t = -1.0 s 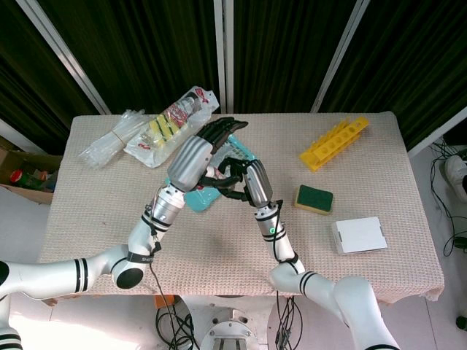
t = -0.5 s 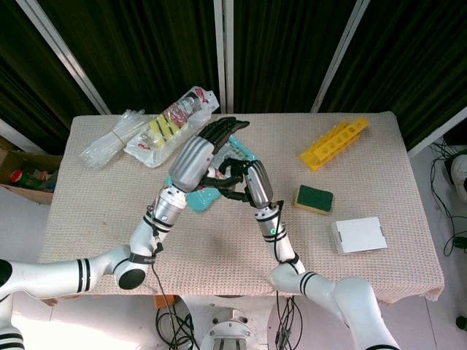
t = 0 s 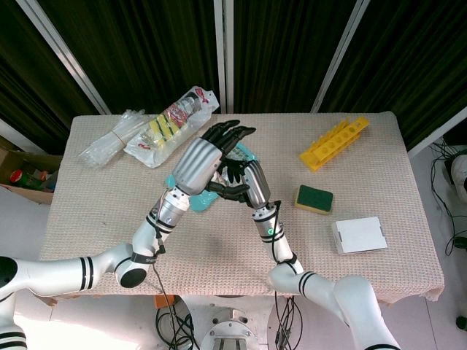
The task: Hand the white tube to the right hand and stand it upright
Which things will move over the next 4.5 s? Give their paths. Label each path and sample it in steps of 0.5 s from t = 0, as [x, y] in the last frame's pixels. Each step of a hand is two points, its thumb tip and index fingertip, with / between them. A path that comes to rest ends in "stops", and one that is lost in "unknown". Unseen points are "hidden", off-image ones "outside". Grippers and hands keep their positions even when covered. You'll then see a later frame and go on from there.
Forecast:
white tube: [221, 177] [220, 179] [218, 180] hidden hidden hidden hidden hidden [252, 177] [271, 184]
left robot hand: [248, 187]/[255, 129] [246, 190]/[251, 137] [248, 191]/[252, 142] [251, 191]/[253, 144] [252, 194]/[252, 147] [253, 194]/[250, 149] [251, 196]/[248, 155] [239, 186]/[235, 144] [164, 163]/[155, 118] [109, 168]/[98, 131]
right robot hand: [217, 190]/[220, 172] [216, 191]/[218, 173] [214, 191]/[216, 174] [211, 192]/[214, 174] [211, 192]/[213, 174] [211, 192]/[213, 174] [212, 192]/[214, 174] [217, 189]/[220, 171] [246, 183]/[246, 154] [263, 190]/[256, 141]

